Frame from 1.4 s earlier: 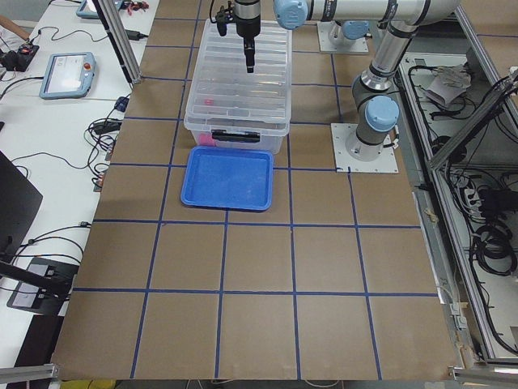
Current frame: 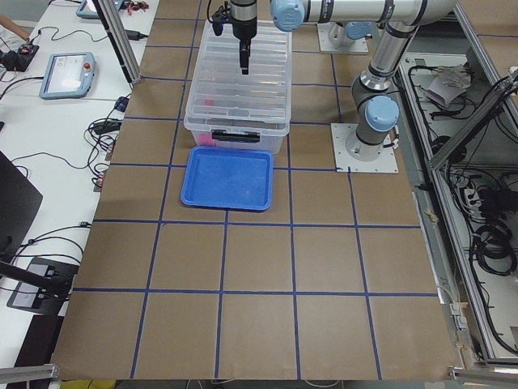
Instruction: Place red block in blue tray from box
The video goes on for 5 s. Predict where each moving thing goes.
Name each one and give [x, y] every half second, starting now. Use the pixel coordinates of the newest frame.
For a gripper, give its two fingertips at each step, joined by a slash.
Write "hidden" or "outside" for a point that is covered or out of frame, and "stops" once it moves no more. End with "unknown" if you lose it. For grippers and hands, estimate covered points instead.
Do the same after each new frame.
clear plastic box lid: [243, 70] [243, 68] [243, 65] [244, 59] [245, 49] [246, 40] [246, 36] stops
left gripper: [245, 75]/[245, 67] [246, 76]/[246, 68] [246, 76]/[246, 69] [245, 79]/[245, 72] [243, 84]/[243, 76] [242, 88]/[242, 81] [239, 100]/[238, 93] [236, 115]/[235, 109] [237, 121]/[236, 115] [238, 128]/[237, 121] [239, 131]/[238, 125]

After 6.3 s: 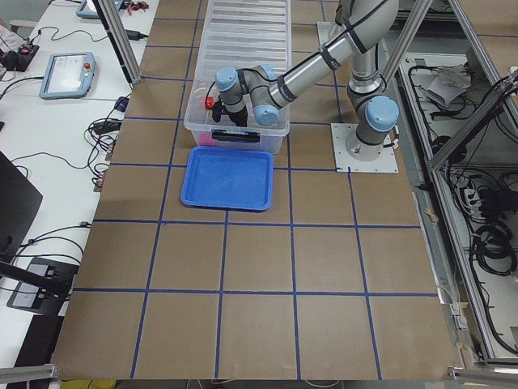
red block: hidden hidden hidden [221, 109] [212, 116] [211, 135] [213, 165] [216, 172] [220, 178] stops
clear plastic box lid: [246, 33] [246, 33] [246, 33] [246, 33] [246, 33] [246, 33] [246, 33] [246, 33] [246, 33] [246, 38] [245, 46]
left gripper: [243, 136]/[242, 131] [238, 126]/[237, 121] [233, 116]/[232, 111] [227, 114]/[226, 108] [219, 120]/[218, 115] [217, 140]/[216, 134] [217, 170]/[217, 164] [220, 177]/[220, 171] [223, 184]/[223, 178] [224, 187]/[224, 180] [224, 188]/[224, 180]

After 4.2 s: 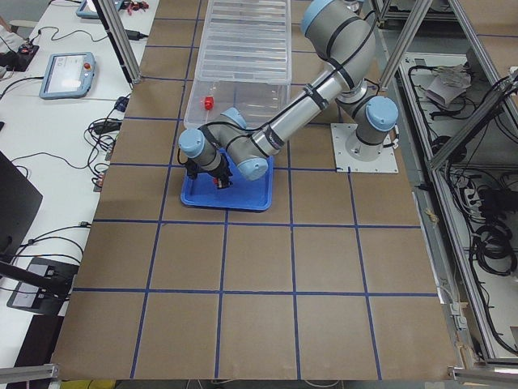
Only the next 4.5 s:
clear plastic box lid: [246, 33] [246, 41] [245, 49] [244, 57] [244, 65] [243, 68] stops
left gripper: [224, 186]/[224, 180] [224, 187]/[224, 180] [223, 187]/[223, 179] [219, 183]/[219, 175] [216, 180]/[215, 172] [221, 145]/[220, 137] [227, 104]/[226, 96] [235, 74]/[234, 66] [244, 69]/[243, 62] [243, 69]/[243, 62]
right gripper: outside outside [255, 4]/[255, 2] [254, 11]/[254, 7] [253, 17]/[253, 13] outside outside outside outside outside

